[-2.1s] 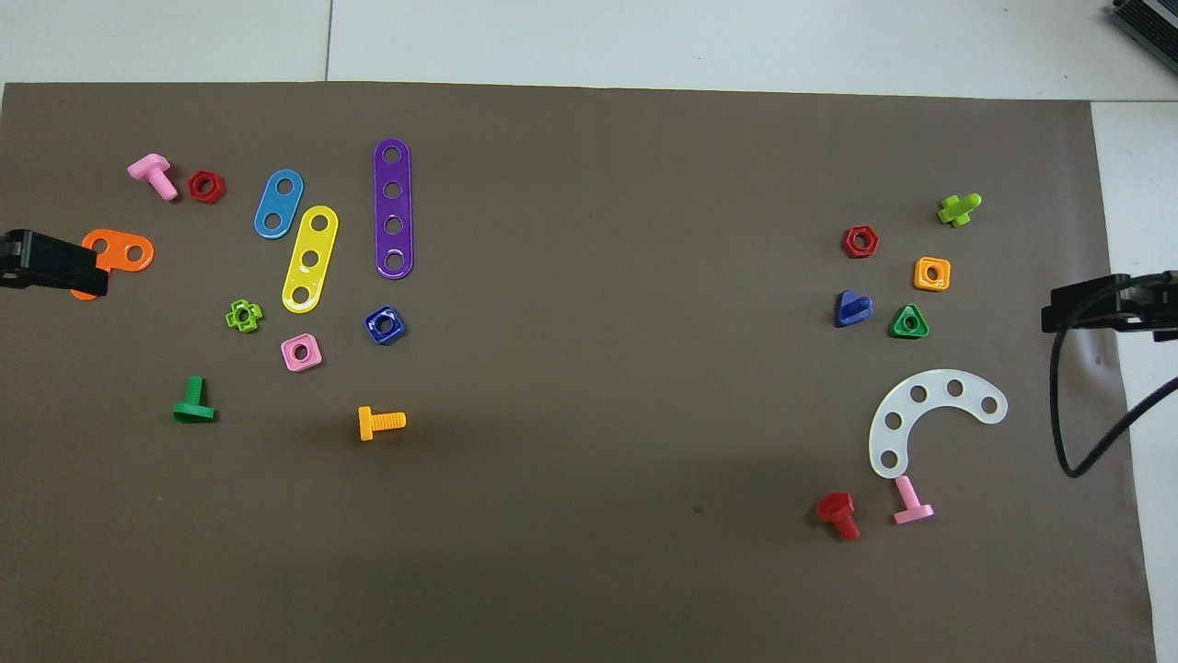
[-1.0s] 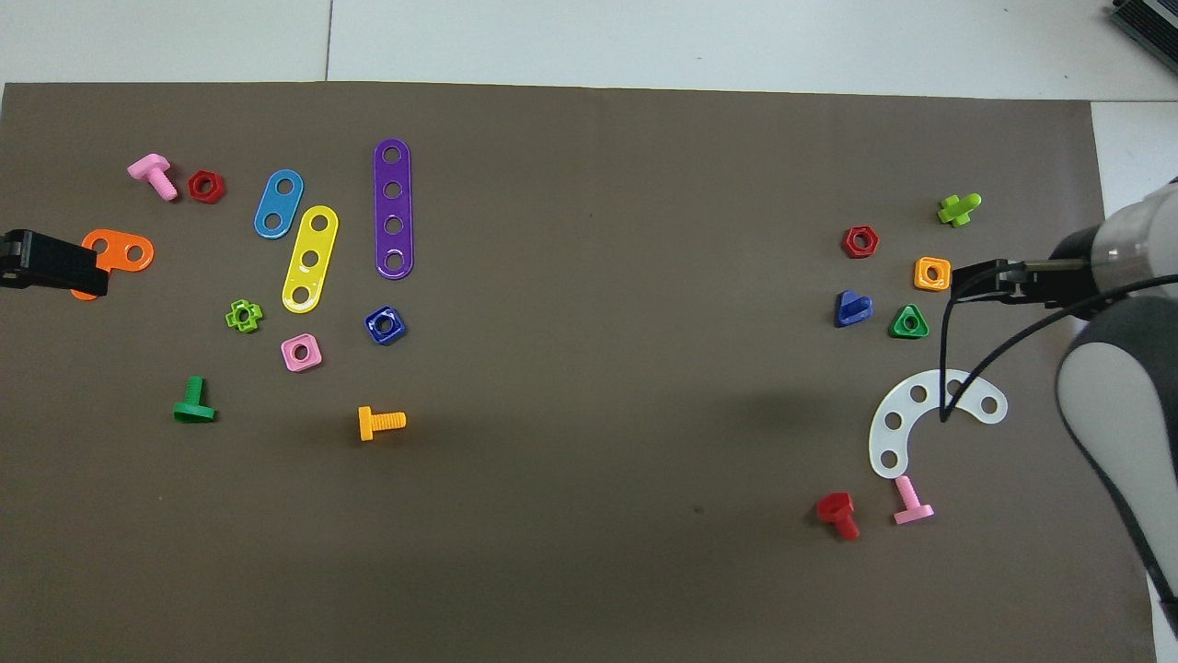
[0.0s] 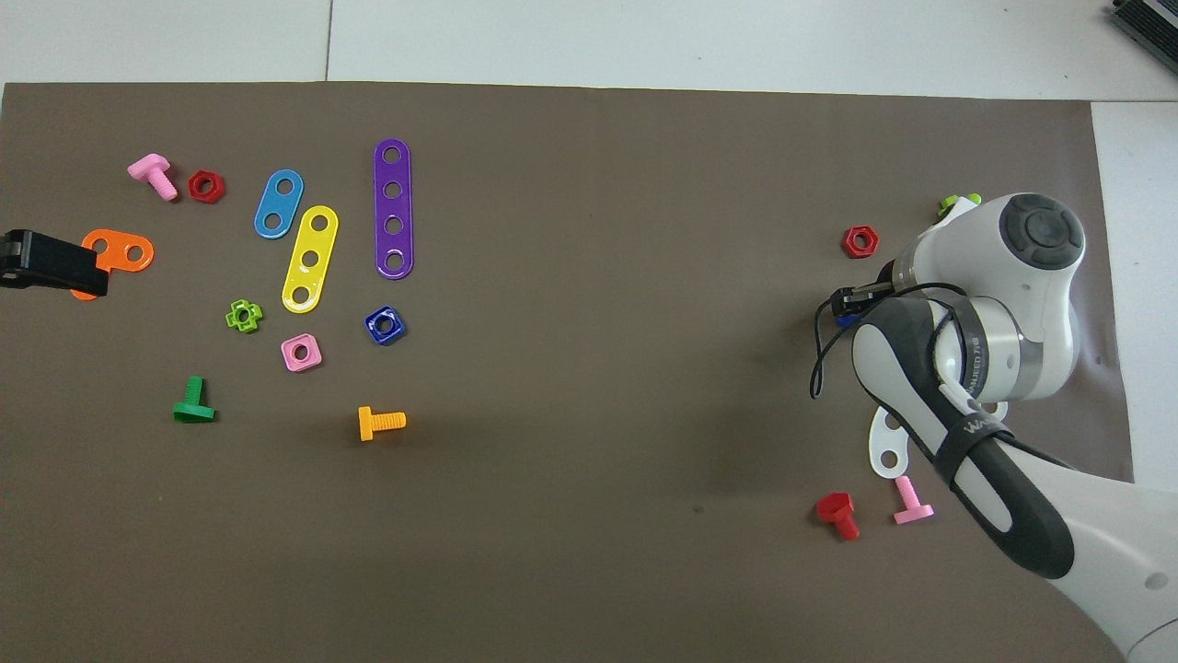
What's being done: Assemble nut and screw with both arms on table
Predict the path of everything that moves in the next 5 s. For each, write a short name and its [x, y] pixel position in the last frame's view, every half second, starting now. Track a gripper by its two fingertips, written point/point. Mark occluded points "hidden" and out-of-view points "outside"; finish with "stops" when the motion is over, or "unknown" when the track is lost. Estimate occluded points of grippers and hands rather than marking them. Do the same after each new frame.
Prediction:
blue triangular-head screw: [852, 309] [852, 309] [852, 309] [858, 300] [769, 280] [670, 299] hidden hidden [567, 341] stops
robot's left gripper: [92, 281]/outside [92, 281]/outside [92, 281]/outside [92, 281]/outside [92, 281]/outside [92, 281]/outside [92, 281]/outside [94, 285]/outside [126, 286]/[21, 283] [237, 300]/[142, 295] [350, 281]/[272, 292]
robot's right gripper: [883, 304]/[843, 309] [877, 306]/[847, 310] [872, 307]/[849, 310] [871, 293]/[858, 294] [801, 264]/[785, 263] [625, 314]/[610, 312] [567, 349]/[554, 347] [574, 343]/[561, 340] [609, 326]/[554, 313] [804, 258]/[725, 233] [1037, 304]/[943, 286]

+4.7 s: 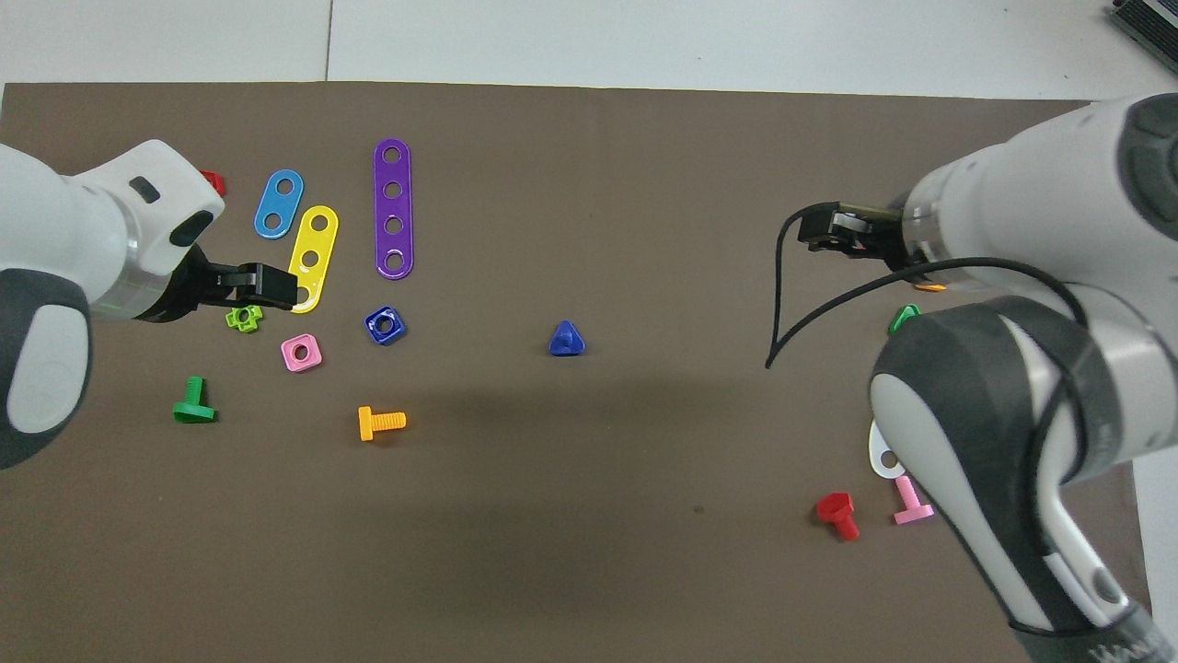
robot's left gripper: [280, 296]/[191, 297] [361, 293]/[290, 308] [400, 301]/[345, 326] [401, 306]/[356, 330] [408, 316]/[370, 335] [404, 321]/[373, 335] [401, 319]/[371, 331] [452, 297]/[419, 306] [541, 314]/[507, 319] [575, 331]/[541, 334] [578, 337]/[545, 340]
robot's right gripper: [902, 263]/[816, 241] [1098, 327]/[1002, 309] [1163, 323]/[1059, 308] [1160, 321]/[1055, 307] [1161, 323]/[1057, 308] [1171, 325]/[1068, 309] [1159, 331]/[1056, 316] stops

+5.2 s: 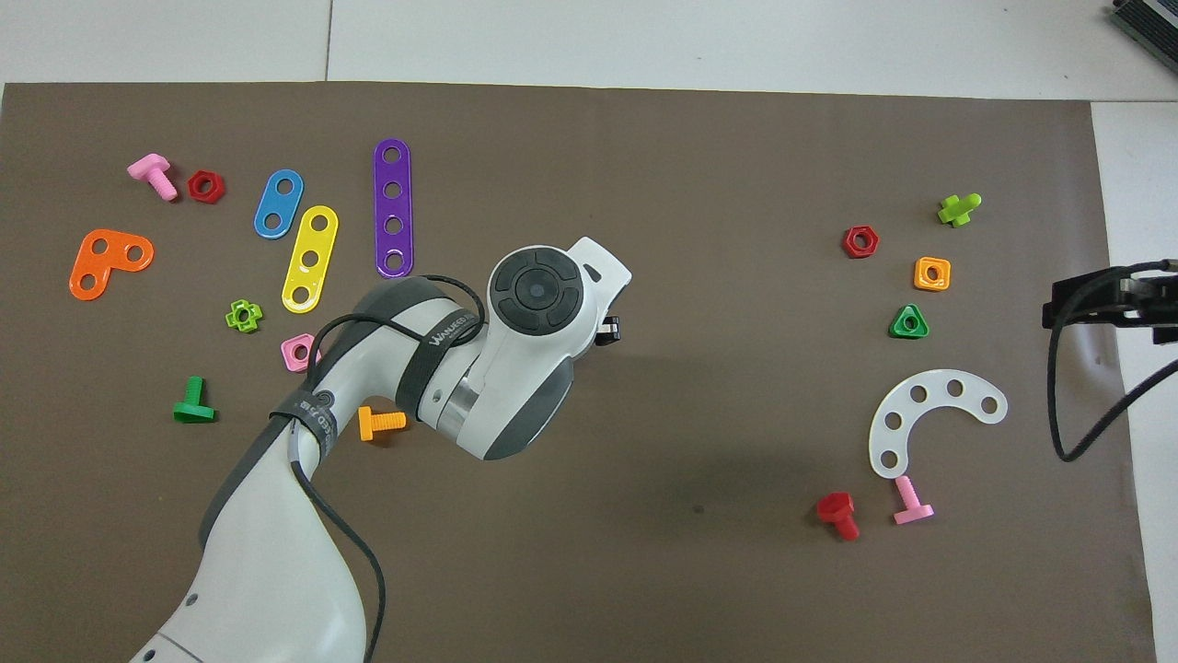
robot's left gripper: [580, 338]/[546, 341] [583, 341]/[549, 344] [580, 342]/[547, 344] [581, 340]/[548, 342] [590, 337]/[540, 341] [549, 292]/[491, 299] [365, 269]/[293, 275] [214, 315]/[114, 314] [170, 330]/[66, 327] [176, 317]/[73, 313] [168, 316]/[65, 314]

